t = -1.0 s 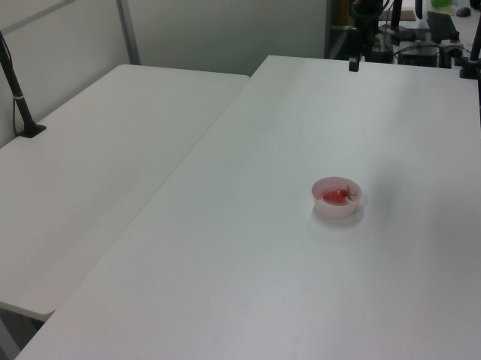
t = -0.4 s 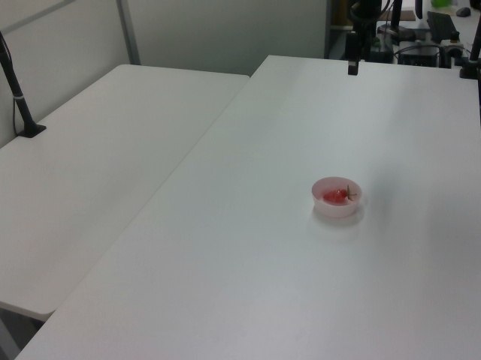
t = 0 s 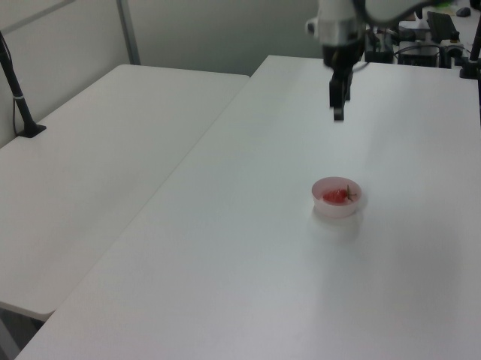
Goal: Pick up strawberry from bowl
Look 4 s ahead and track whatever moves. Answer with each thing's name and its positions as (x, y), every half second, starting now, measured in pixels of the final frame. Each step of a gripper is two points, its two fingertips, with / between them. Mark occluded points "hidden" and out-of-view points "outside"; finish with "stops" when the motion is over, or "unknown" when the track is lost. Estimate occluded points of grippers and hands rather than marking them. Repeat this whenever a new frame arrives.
red strawberry: (337, 196) (337, 196) (338, 197) (339, 196) (333, 187) (318, 142) (314, 128) (313, 132) (313, 133)
black robot gripper: (339, 120)/(336, 106) (337, 193)/(332, 177) (338, 206)/(334, 191) (340, 204)/(337, 194) (337, 197)/(333, 186) (320, 152)/(317, 141) (315, 137)/(311, 128) (306, 136)/(304, 128) (348, 76)/(346, 64)

